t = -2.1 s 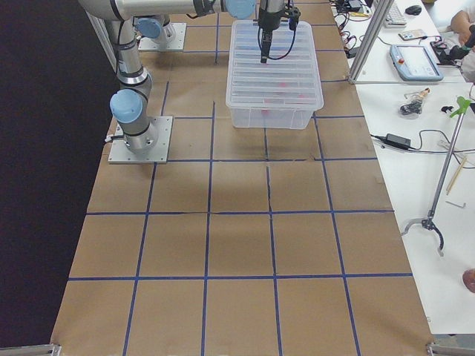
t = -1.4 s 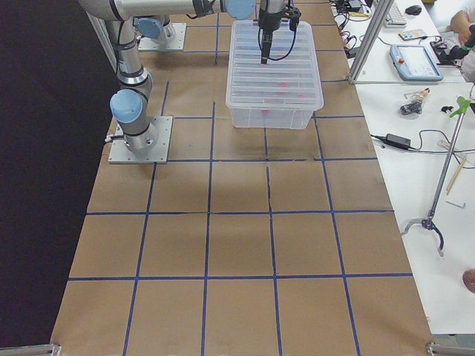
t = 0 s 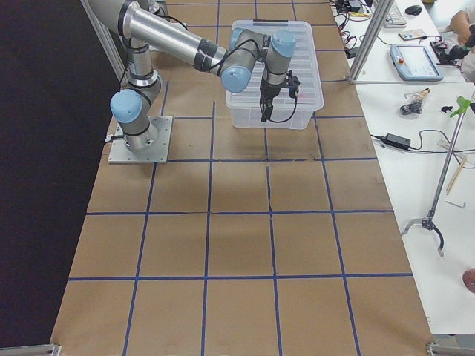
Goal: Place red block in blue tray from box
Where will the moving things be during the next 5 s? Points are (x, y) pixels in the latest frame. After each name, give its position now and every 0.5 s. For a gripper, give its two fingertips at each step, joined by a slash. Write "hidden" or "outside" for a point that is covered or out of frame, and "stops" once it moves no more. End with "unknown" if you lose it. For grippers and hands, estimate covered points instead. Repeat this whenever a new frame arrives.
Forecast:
clear plastic box lid: (274, 64) (274, 67) (273, 79) (273, 89) (274, 96) stops
robot's left gripper: outside outside outside outside/(251, 4) (274, 17)/(258, 20) (277, 33)/(260, 34) (276, 45)/(260, 46) (276, 56)/(261, 57) (273, 59)/(262, 60) (272, 52)/(266, 52) (272, 25)/(265, 26)
robot's right gripper: (263, 104)/(263, 120) (262, 109)/(264, 126) (260, 122)/(264, 140) (255, 139)/(259, 158) (255, 142)/(258, 162) (264, 114)/(264, 133) (267, 67)/(265, 84) (263, 48)/(261, 63) stops

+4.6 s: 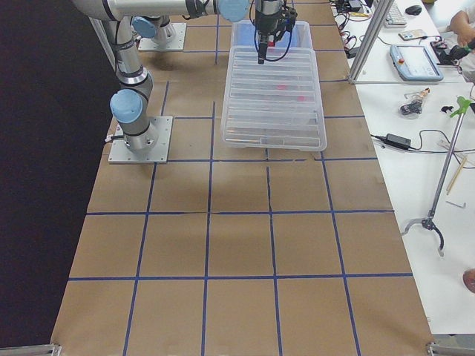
clear plastic box lid: (274, 96) (274, 96) (274, 96) (274, 96) (274, 96) (273, 94) (273, 92) (273, 84) (273, 76) (273, 72) (273, 68)
red block: (270, 44) hidden hidden (267, 13) hidden hidden hidden hidden hidden hidden hidden
robot's left gripper: (273, 46)/(267, 47) (271, 18)/(264, 18) (268, 5)/(262, 5) (269, 18)/(263, 18) (266, 27)/(261, 27) (265, 31)/(259, 31) (269, 30)/(257, 29) (270, 15)/(255, 15) outside outside outside
robot's right gripper: (262, 47)/(261, 63) (263, 49)/(261, 65) (268, 73)/(267, 91) (267, 129)/(267, 151) (262, 160)/(262, 183) (256, 153)/(255, 175) (254, 146)/(253, 167) (254, 134)/(252, 155) (255, 123)/(253, 143) (256, 113)/(255, 133) (258, 108)/(258, 127)

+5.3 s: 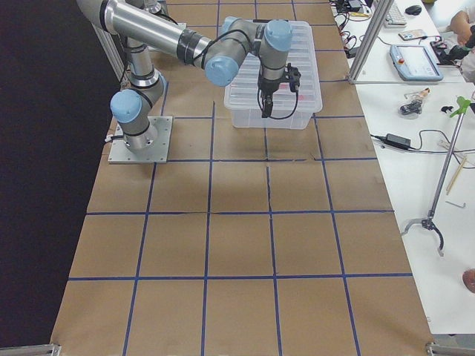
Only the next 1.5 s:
robot's right gripper: (264, 96)/(265, 115) (270, 65)/(271, 81) (267, 49)/(267, 64) (265, 49)/(267, 64)

